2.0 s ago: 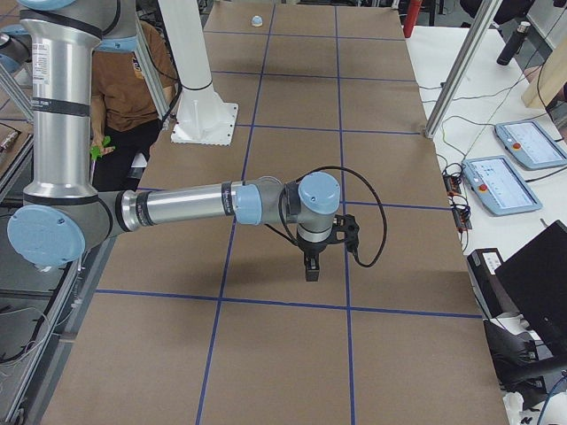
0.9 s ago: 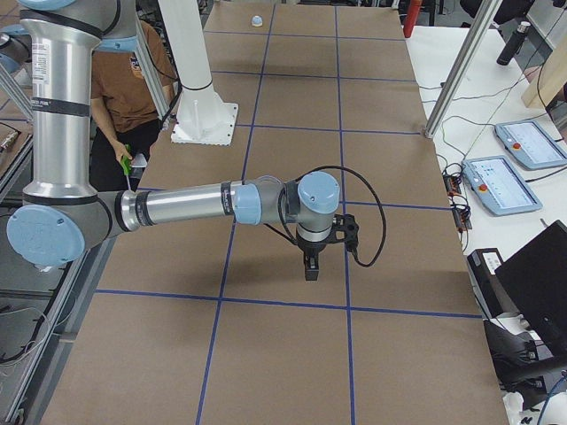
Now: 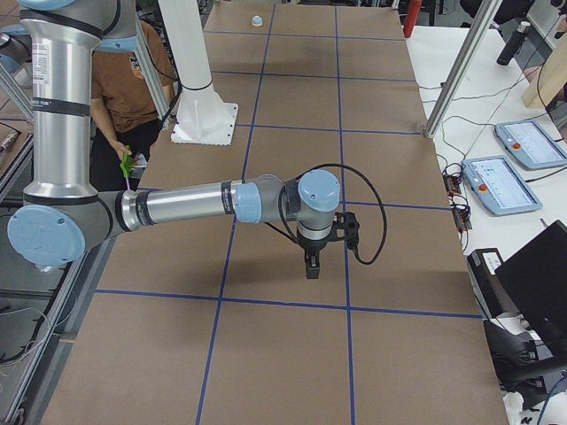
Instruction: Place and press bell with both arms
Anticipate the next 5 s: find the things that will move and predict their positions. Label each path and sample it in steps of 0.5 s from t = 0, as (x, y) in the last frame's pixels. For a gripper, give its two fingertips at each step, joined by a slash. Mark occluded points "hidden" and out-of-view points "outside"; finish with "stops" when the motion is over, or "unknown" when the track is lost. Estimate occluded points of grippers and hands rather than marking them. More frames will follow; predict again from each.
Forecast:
small blue and white bell: (257, 21) (257, 21) (257, 21) (257, 21) (257, 21) (257, 21) (257, 21) (257, 21) (258, 21) (273, 34) (288, 46)
robot's left gripper: outside/(286, 5) (274, 3)/(273, 11) (266, 9)/(265, 16) (262, 15)/(259, 23) (257, 18)/(253, 25) (257, 21)/(253, 27) (255, 21)/(251, 27) (254, 21)/(251, 27) (256, 24)/(254, 28) (270, 26)/(268, 30) (294, 34)/(292, 40)

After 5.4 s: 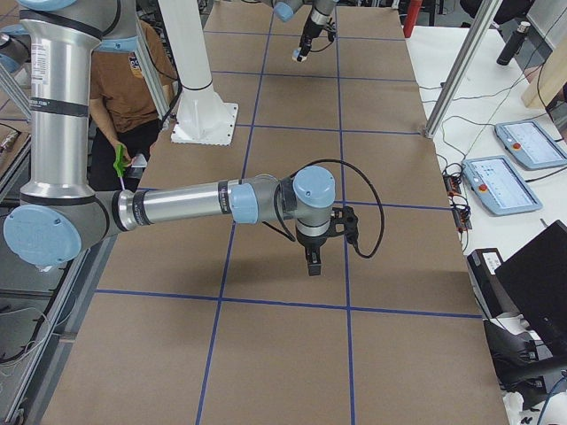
small blue and white bell: (299, 55) (300, 80) (302, 105) (303, 123) (302, 124) (302, 125) (302, 126) (302, 126) (302, 127) hidden hidden
robot's left gripper: (296, 54)/(296, 62) (300, 96)/(301, 105) (301, 117)/(302, 127) (300, 121)/(301, 131) (299, 123)/(300, 133) (299, 124)/(300, 133) (299, 124)/(300, 133) (300, 122)/(302, 133) (304, 111)/(306, 122) (298, 87)/(298, 96) (296, 59)/(294, 66)
robot's right gripper: (309, 241)/(313, 270) (307, 243)/(311, 272) (306, 244)/(309, 273) (306, 244)/(309, 273) (305, 244)/(309, 273) (306, 244)/(309, 273) (306, 244)/(309, 274) (306, 244)/(309, 274) (309, 229)/(314, 257) (307, 197)/(313, 222) (306, 154)/(306, 173)

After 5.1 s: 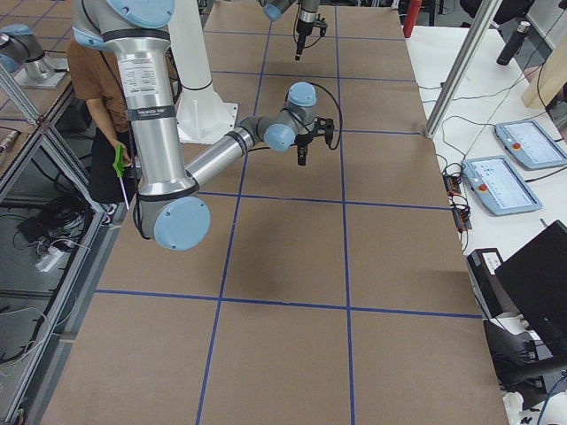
robot's left gripper: (296, 55)/(294, 63) (300, 36)/(297, 43) (301, 32)/(298, 40) (301, 32)/(298, 40) (301, 32)/(298, 40) (301, 32)/(298, 40) (301, 32)/(298, 40) (302, 27)/(299, 35) (303, 11)/(298, 19) (305, 1)/(300, 7) outside/(302, 6)
robot's right gripper: (303, 149)/(303, 166) (294, 128)/(294, 129) (298, 119)/(298, 119) (299, 119)/(299, 119) (301, 121)/(301, 121) (302, 123)/(302, 123) (307, 121)/(307, 121) (313, 149)/(313, 149) (313, 204)/(313, 204) (301, 247)/(303, 257) (294, 244)/(299, 272)

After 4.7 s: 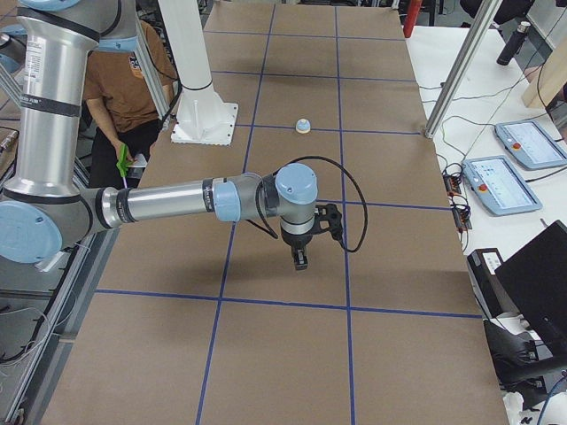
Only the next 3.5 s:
robot's right gripper: (297, 248)/(300, 264) (294, 243)/(299, 272) (296, 240)/(302, 269) (298, 240)/(304, 269) stops

